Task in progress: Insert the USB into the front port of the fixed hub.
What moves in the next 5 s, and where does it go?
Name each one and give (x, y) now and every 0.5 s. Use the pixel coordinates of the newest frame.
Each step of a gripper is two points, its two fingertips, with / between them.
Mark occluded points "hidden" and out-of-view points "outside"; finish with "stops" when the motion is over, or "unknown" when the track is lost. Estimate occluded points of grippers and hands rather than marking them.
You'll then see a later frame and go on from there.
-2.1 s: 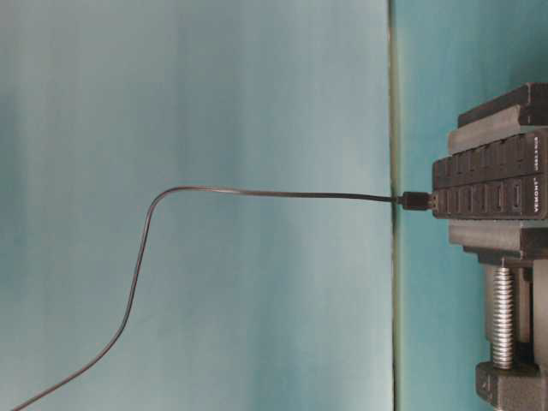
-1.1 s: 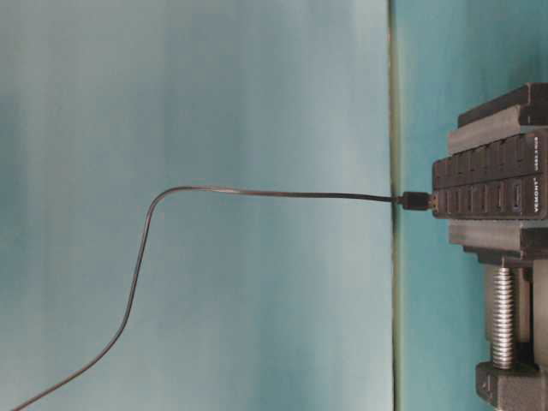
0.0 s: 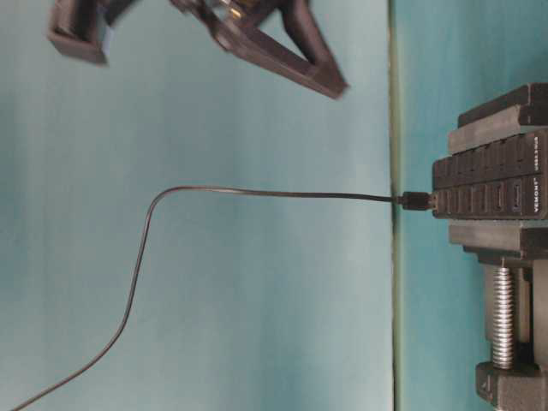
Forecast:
black USB plug with cable: (417, 201) (417, 201) (417, 201) (417, 201) (417, 201) (417, 201) (417, 201) (412, 201) (389, 200) (365, 200) (366, 198)
black robot gripper: (343, 91)/(339, 92) (389, 138)/(385, 139) (391, 154)/(386, 155) (396, 170)/(385, 172) (410, 189)/(377, 192) (411, 199)/(380, 198) (418, 202)/(391, 200) (411, 204)/(393, 204) (383, 204)/(371, 203) (354, 204)/(348, 203) (351, 202)/(346, 201)

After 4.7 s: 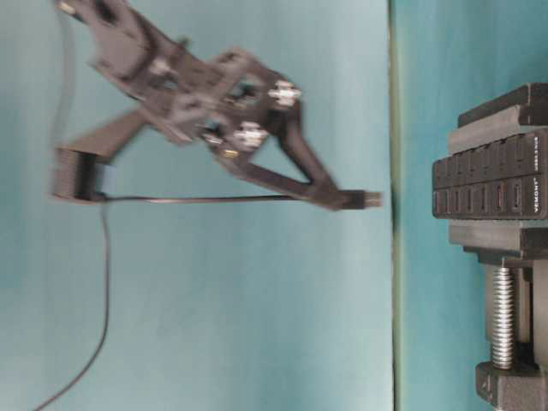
black USB plug with cable: (356, 199) (372, 197) (387, 194) (417, 196) (455, 199) (477, 197) (481, 194) (484, 196) (487, 198) stops
black robot gripper: (343, 204)/(339, 203) (356, 201)/(351, 200) (368, 199)/(363, 198) (397, 200)/(390, 200) (435, 204)/(427, 204) (458, 203)/(449, 205) (461, 201)/(452, 204) (463, 202)/(454, 205) (467, 204)/(459, 206) (468, 201)/(460, 204) (471, 193)/(463, 197)

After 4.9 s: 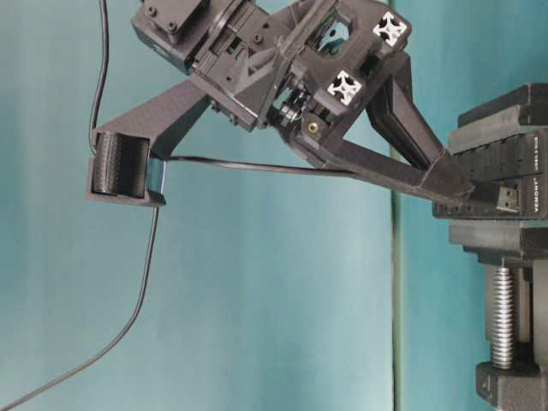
black USB plug with cable: (488, 194) (490, 195) (491, 195) (493, 195) (495, 196) (498, 196) stops
black robot gripper: (470, 193)/(462, 196) (473, 196)/(465, 199) (476, 198)/(468, 201) (479, 201)/(471, 204) (482, 204)/(475, 206) (487, 203)/(480, 206) (492, 202)/(484, 205) (495, 198)/(481, 202) (507, 185)/(470, 191) (489, 190)/(451, 197) (459, 188)/(423, 195)

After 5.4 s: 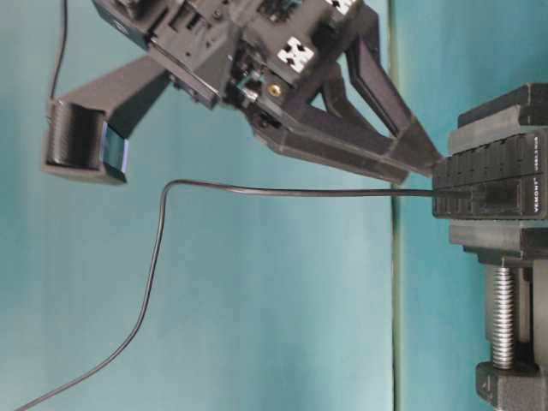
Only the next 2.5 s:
black robot gripper: (439, 168)/(403, 178) (417, 161)/(386, 173) (426, 152)/(395, 165) stops

